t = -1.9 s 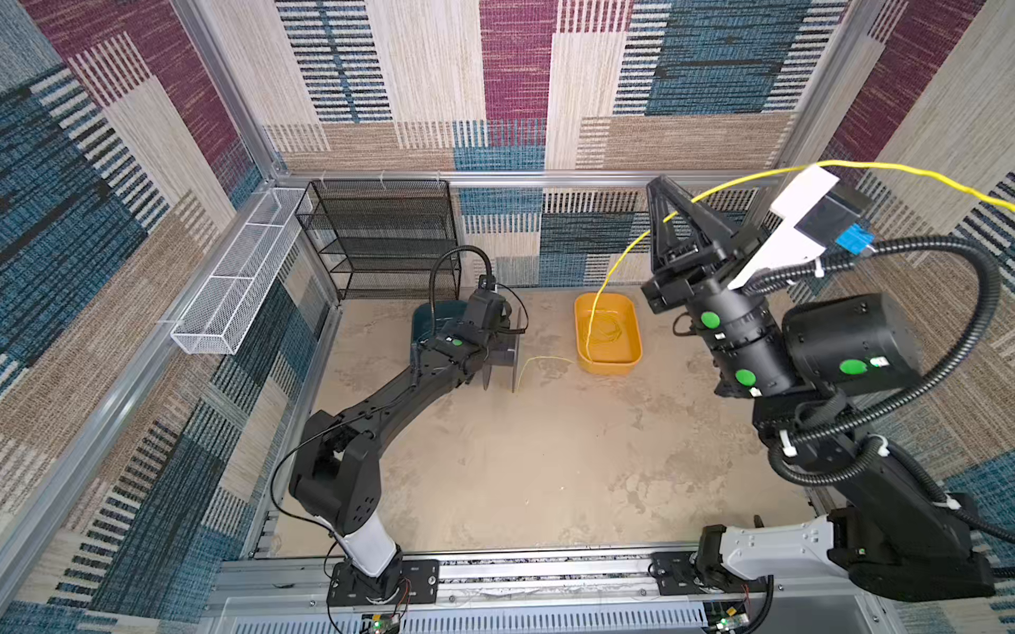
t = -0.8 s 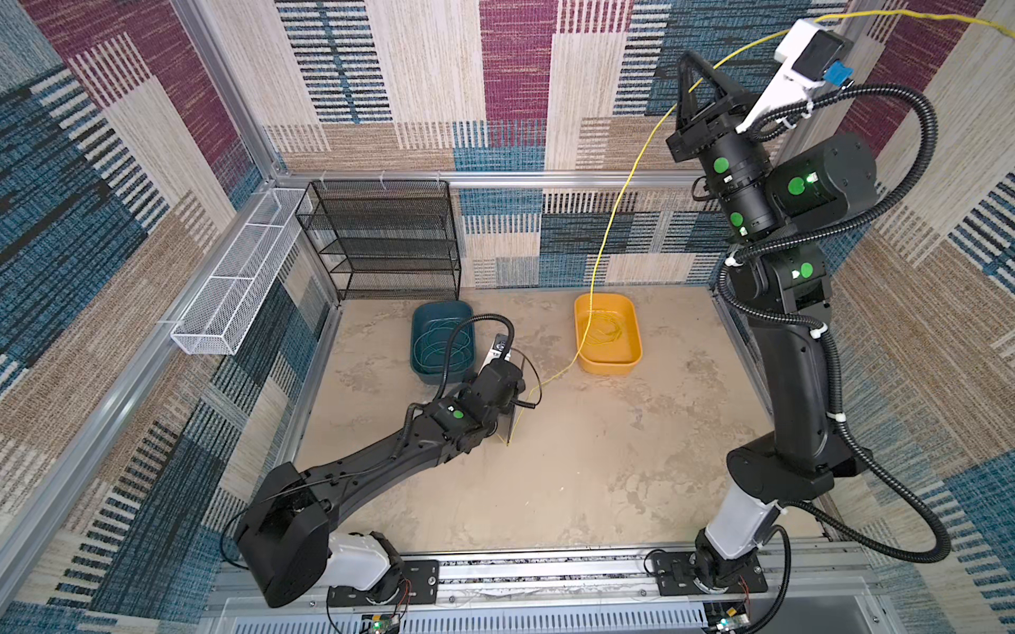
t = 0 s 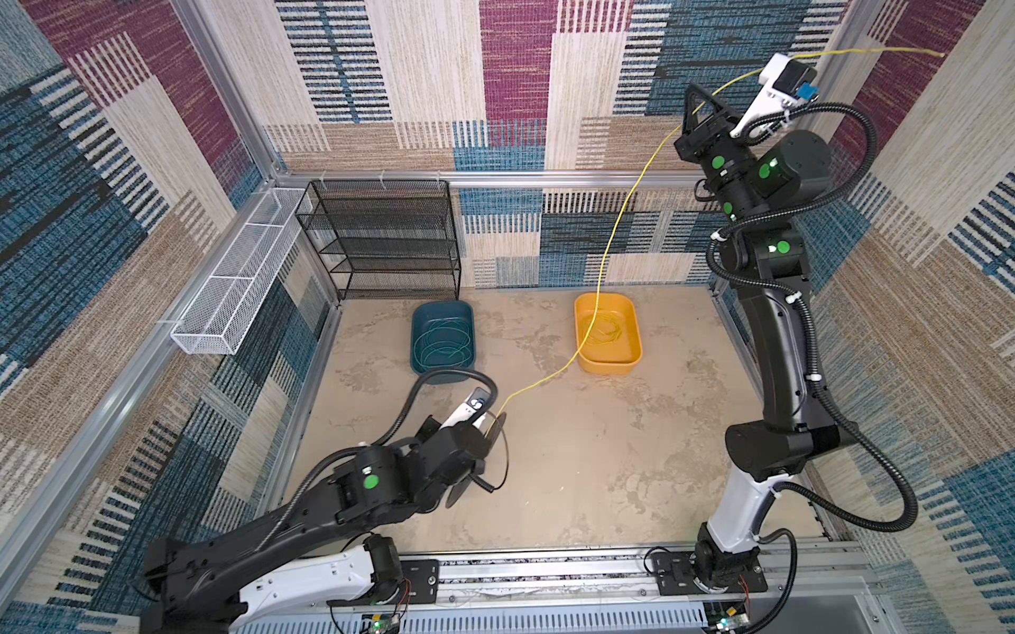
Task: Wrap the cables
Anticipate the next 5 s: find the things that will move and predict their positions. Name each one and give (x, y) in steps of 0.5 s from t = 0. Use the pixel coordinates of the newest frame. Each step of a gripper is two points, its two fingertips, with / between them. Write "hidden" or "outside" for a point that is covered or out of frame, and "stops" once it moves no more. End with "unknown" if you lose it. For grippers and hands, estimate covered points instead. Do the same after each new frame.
dark grey spool: (460, 453) (416, 423) (420, 379) (474, 299) (463, 250) (452, 200) (476, 231) (498, 277) (505, 341) (506, 389) (487, 386)
yellow cable: (607, 250) (561, 316) (516, 324) (536, 277) (523, 293) (509, 309) (511, 343) (523, 352) (575, 289) (574, 283) (546, 298)
robot's left gripper: (463, 420)/(465, 421) (394, 399)/(397, 400) (398, 354)/(401, 355) (454, 251)/(456, 253) (415, 178)/(417, 178) (403, 167)/(405, 166) (449, 197)/(451, 197) (491, 237)/(493, 238) (494, 309)/(495, 310) (498, 361)/(500, 361) (462, 379)/(464, 380)
robot's right gripper: (692, 87)/(693, 87) (636, 161)/(636, 161) (611, 242)/(612, 243) (637, 283)/(638, 284) (606, 331)/(607, 331) (548, 407)/(549, 406) (527, 413)/(529, 413) (553, 349)/(554, 349) (639, 203)/(640, 203) (637, 149)/(638, 149) (610, 185)/(611, 185)

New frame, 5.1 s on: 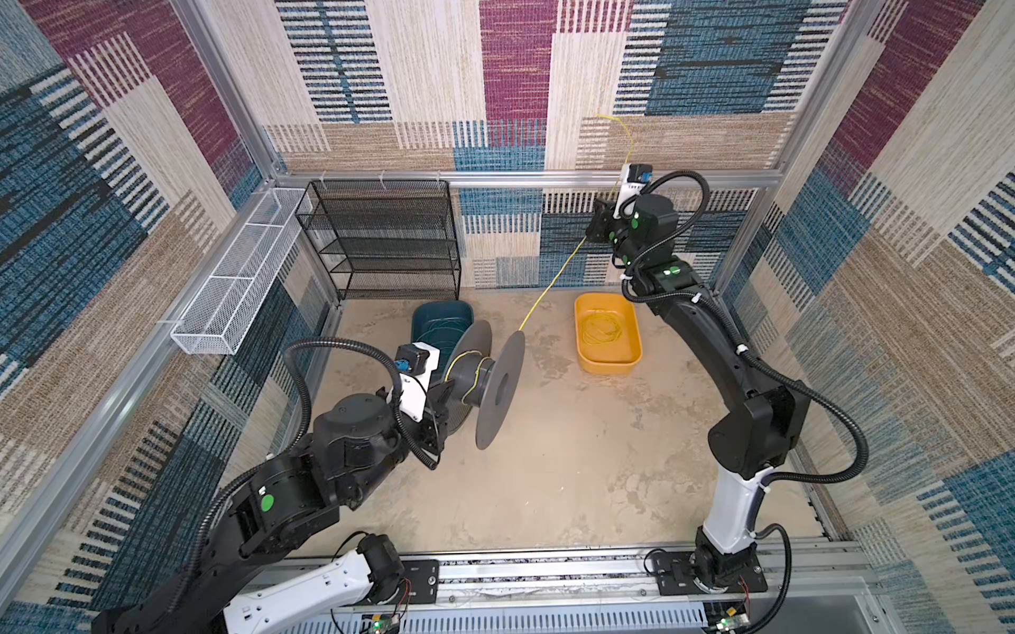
dark grey spool: (482, 384) (497, 312) (509, 277) (516, 297) (528, 336) (526, 374) (512, 402) (512, 414) (511, 418) (505, 426) (499, 437)
yellow cable: (539, 301) (529, 291) (525, 290) (531, 301) (539, 305) (538, 324) (531, 356) (532, 379) (527, 388) (519, 398) (511, 408)
robot's left gripper: (453, 383)/(454, 384) (470, 316)/(472, 317) (476, 243)/(478, 242) (491, 249)/(493, 249) (508, 312)/(510, 312) (504, 359)/(505, 359) (475, 395)/(477, 396) (495, 404)/(495, 405) (495, 402)/(498, 404) (479, 409)/(499, 418) (465, 407)/(484, 414)
robot's right gripper: (602, 199)/(603, 199) (589, 290)/(590, 291) (554, 347)/(554, 347) (535, 345)/(536, 345) (547, 275)/(548, 275) (543, 270)/(544, 270) (527, 290)/(528, 291) (553, 314)/(553, 314) (546, 334)/(546, 334) (537, 339)/(538, 339) (531, 349)/(532, 349)

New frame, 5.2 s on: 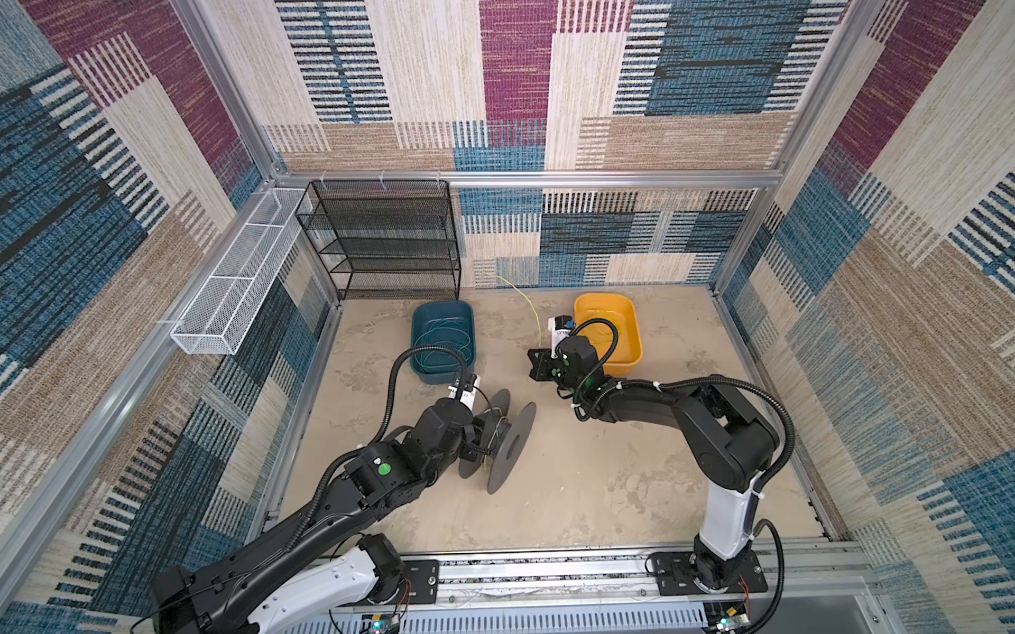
dark grey spool: (496, 441) (496, 443) (495, 445) (490, 448) (486, 450) (478, 453) (470, 459) (466, 471) (468, 434) (470, 396) (469, 355)
yellow cable: (508, 412) (507, 415) (506, 417) (502, 420) (497, 423) (485, 439) (475, 454) (473, 460) (470, 427) (468, 394) (473, 370)
robot's left gripper: (464, 409)/(483, 416) (469, 401)/(489, 408) (482, 414)/(497, 420) (481, 411)/(494, 415) (479, 416)/(480, 416) (471, 400)/(472, 401) (469, 426)/(470, 427) (467, 431)/(468, 432) (461, 426)/(462, 426) (446, 365)/(448, 366) (438, 320)/(440, 320)
robot's right gripper: (530, 352)/(530, 352) (527, 357)/(528, 357) (528, 359)/(528, 359) (527, 362)/(528, 362) (526, 365)/(527, 365) (522, 366)/(537, 365) (522, 343)/(538, 342) (509, 364)/(522, 359) (524, 364)/(525, 364) (551, 359)/(552, 359) (547, 375)/(548, 375)

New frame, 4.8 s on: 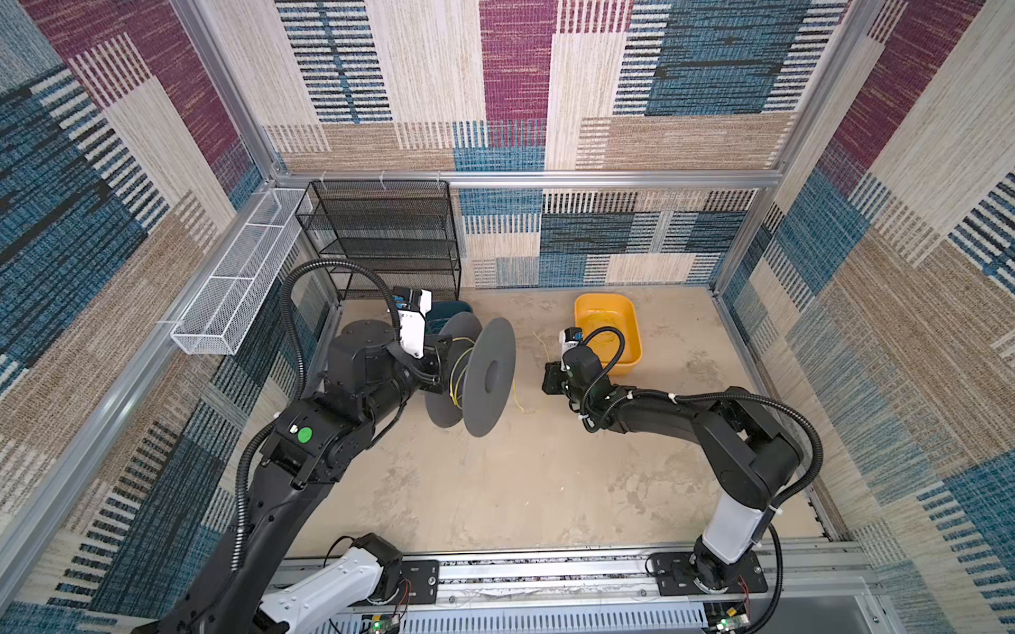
dark grey spool: (471, 374) (466, 327) (489, 334) (489, 374) (488, 395) (489, 373) (496, 352) (493, 389) (492, 416) (483, 428) (472, 436)
yellow cable: (466, 374) (484, 365) (495, 358) (496, 370) (494, 378) (491, 365) (495, 353) (493, 380) (496, 395) (490, 409) (482, 422)
robot's left gripper: (449, 338)/(450, 338) (441, 301)/(442, 300) (467, 304)/(469, 304) (486, 360)/(487, 361) (464, 363)/(465, 364) (465, 335)/(466, 335) (472, 323)/(474, 323) (472, 364)/(473, 364) (485, 377)/(486, 378) (488, 396)/(490, 397) (487, 396)/(488, 398)
robot's right gripper: (547, 365)/(548, 365) (534, 390)/(535, 389) (526, 349)/(528, 349) (551, 257)/(552, 257) (551, 308)/(553, 307) (534, 362)/(535, 362) (524, 382)/(528, 383) (544, 342)/(557, 346) (542, 322)/(559, 324) (567, 320)/(574, 319) (527, 363)/(534, 356)

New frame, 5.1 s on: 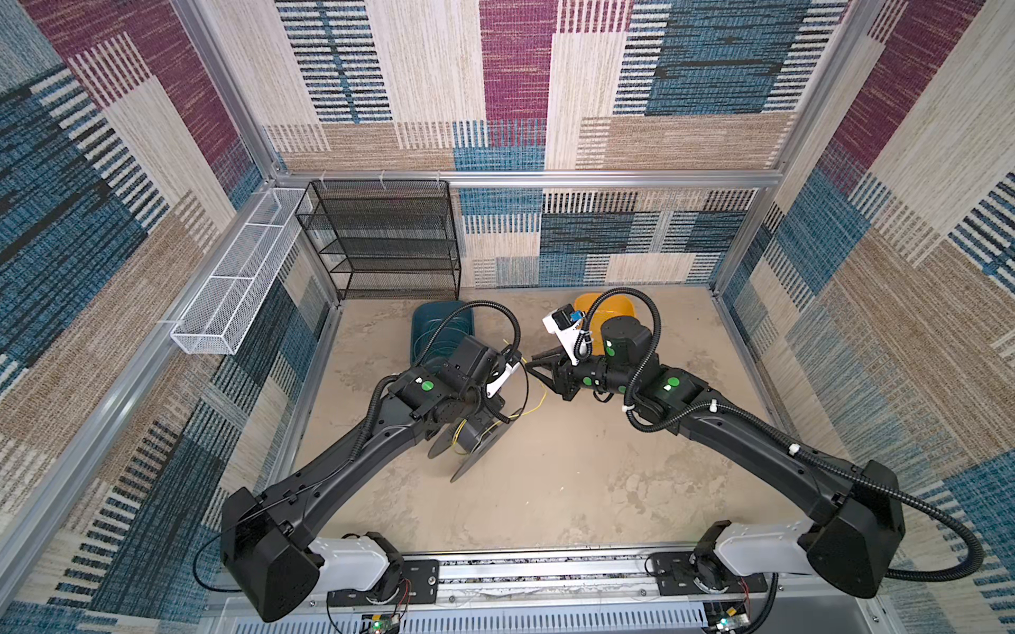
dark grey spool: (469, 437) (476, 432) (482, 426) (493, 411) (500, 373) (502, 351) (508, 354) (512, 379) (504, 401) (508, 412) (517, 395)
yellow cable: (481, 425) (484, 421) (488, 417) (496, 403) (499, 373) (503, 359) (510, 358) (512, 370) (505, 391) (509, 406) (517, 395)
robot's left gripper: (487, 397)/(488, 398) (489, 398)/(490, 399) (482, 395)/(483, 396) (485, 376)/(487, 377) (478, 338)/(479, 338) (464, 329)/(465, 329) (478, 330)/(479, 330) (495, 348)/(496, 348) (493, 364)/(495, 364) (503, 379)/(504, 380) (518, 362)/(519, 363)
robot's right gripper: (526, 366)/(533, 359) (526, 363)/(528, 362) (562, 357)/(563, 356) (578, 357)/(578, 357) (565, 381)/(566, 381) (562, 390)/(563, 390) (534, 379)/(535, 378) (507, 350)/(508, 349) (508, 343)/(514, 340) (528, 326)/(544, 322) (578, 327)/(596, 326)

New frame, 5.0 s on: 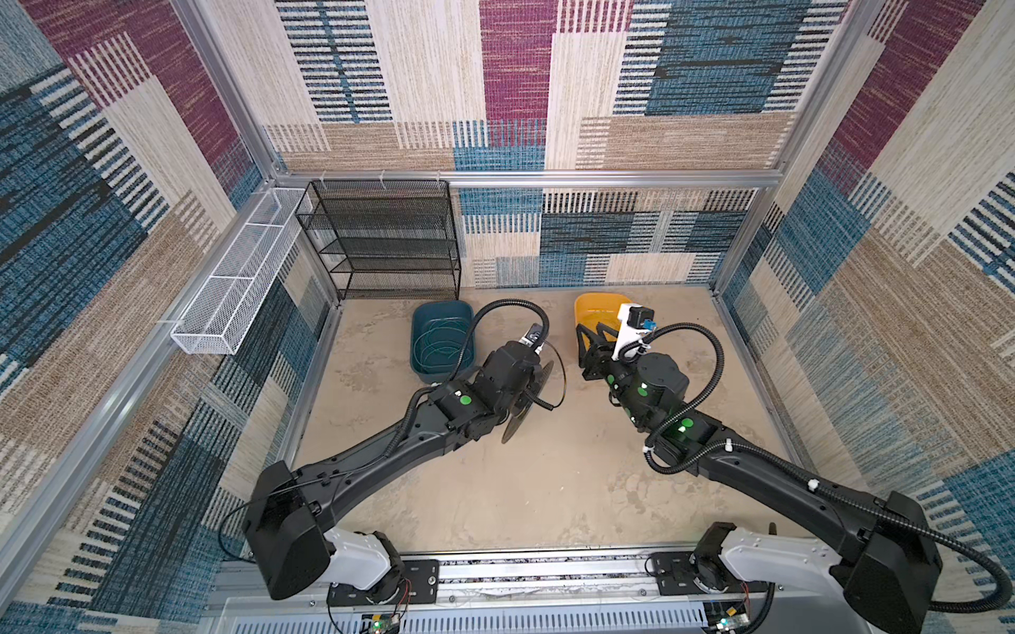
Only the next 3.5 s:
dark grey spool: (517, 395) (527, 420) (514, 434) stops
robot's left gripper: (518, 362)/(519, 363) (558, 400)/(559, 401) (549, 434)/(555, 449) (549, 429)/(571, 475) (476, 389)/(513, 420) (383, 396)/(425, 397) (377, 376)/(417, 374) (384, 380)/(422, 379)
robot's right gripper: (578, 327)/(596, 326) (618, 362)/(637, 365) (619, 375)/(642, 379) (615, 362)/(654, 366) (619, 371)/(664, 364) (649, 386)/(693, 382) (659, 365)/(701, 367) (656, 367)/(698, 369)

